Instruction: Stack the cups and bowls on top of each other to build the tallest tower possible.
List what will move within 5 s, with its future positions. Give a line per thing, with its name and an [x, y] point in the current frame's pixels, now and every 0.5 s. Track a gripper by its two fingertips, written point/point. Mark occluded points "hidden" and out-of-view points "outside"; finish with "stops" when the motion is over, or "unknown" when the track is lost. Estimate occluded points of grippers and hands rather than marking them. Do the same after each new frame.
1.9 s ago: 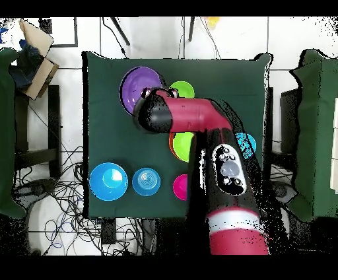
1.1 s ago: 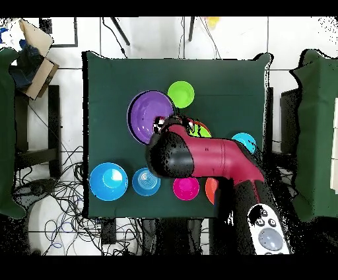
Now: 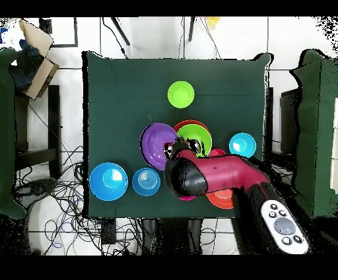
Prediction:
purple bowl: [162, 147] [174, 139] [165, 130] [150, 121] [146, 118] hidden [149, 122] stops
lime green cup: [181, 95] [181, 95] [186, 83] [187, 72] stops
gripper: [179, 137]/[179, 137] [199, 132]/[199, 132] [198, 117]/[202, 116] [179, 99]/[193, 97] [156, 97]/[170, 93] [130, 95]/[142, 90] [125, 101]/[136, 96] [134, 108]/[145, 105] [131, 111]/[141, 107] [130, 107]/[141, 103] [137, 103]/[148, 100]

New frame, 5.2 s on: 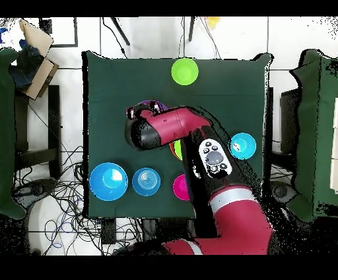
gripper: [137, 103]/[147, 100] [127, 99]/[137, 96] [127, 101]/[137, 98] [138, 116]/[148, 114] [144, 125]/[154, 123] [145, 119]/[155, 118] [139, 119]/[149, 117] [131, 126]/[141, 124] [131, 129]/[140, 127] [130, 128]/[140, 126] [131, 121]/[141, 118]

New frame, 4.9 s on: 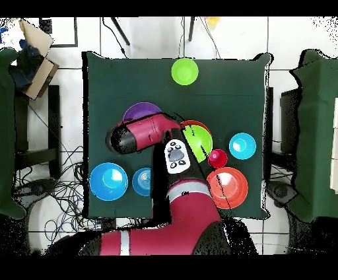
purple bowl: [144, 125] [144, 125] [144, 125] [144, 125] [144, 125] [146, 123] [149, 117] [151, 111] [158, 107] [161, 102] [165, 98]
gripper: [131, 123]/[140, 120] [132, 120]/[142, 118] [125, 125]/[135, 122] [118, 129]/[127, 126] [120, 127]/[129, 124] [124, 121]/[133, 118] [128, 116]/[131, 115] [132, 111]/[132, 111] [140, 104]/[140, 104] [136, 92]/[136, 92] [139, 89]/[139, 89]

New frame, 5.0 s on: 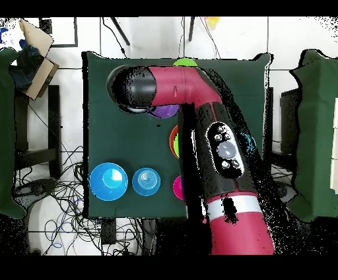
purple bowl: [164, 98] [176, 105] [178, 123] [174, 127] [174, 129] [177, 128] [179, 127] [180, 129] [184, 136] [186, 141] [188, 145]
gripper: [134, 87]/[134, 87] [152, 98]/[152, 98] [160, 119]/[160, 119] [156, 129]/[156, 129] [154, 130]/[154, 130] [157, 130]/[157, 130] [161, 127]/[161, 127] [162, 128]/[162, 128] [164, 135]/[164, 135] [167, 144]/[167, 144] [168, 148]/[172, 148]

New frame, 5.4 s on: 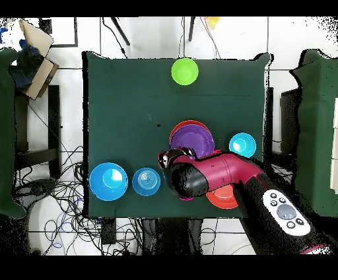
gripper: [165, 150]/[176, 147] [162, 149]/[172, 146] [150, 151]/[160, 148] [144, 150]/[154, 146] [146, 150]/[156, 147] [148, 157]/[158, 154] [151, 166]/[160, 163] [154, 170]/[163, 167] [154, 178]/[163, 174] [154, 181]/[163, 178] [151, 176]/[160, 172]

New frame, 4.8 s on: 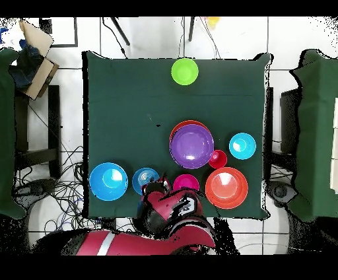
translucent blue cup: [146, 182] [146, 181] [146, 180] [146, 178] [148, 170] [156, 160] [160, 158] stops
gripper: [151, 177]/[160, 173] [151, 170]/[159, 167] [151, 168]/[160, 165] [154, 167]/[156, 166] [156, 165]/[156, 165] [161, 157]/[170, 154] [151, 153]/[161, 150] [149, 156]/[159, 153] [154, 148]/[164, 145] [154, 142]/[163, 139] [151, 142]/[160, 138]

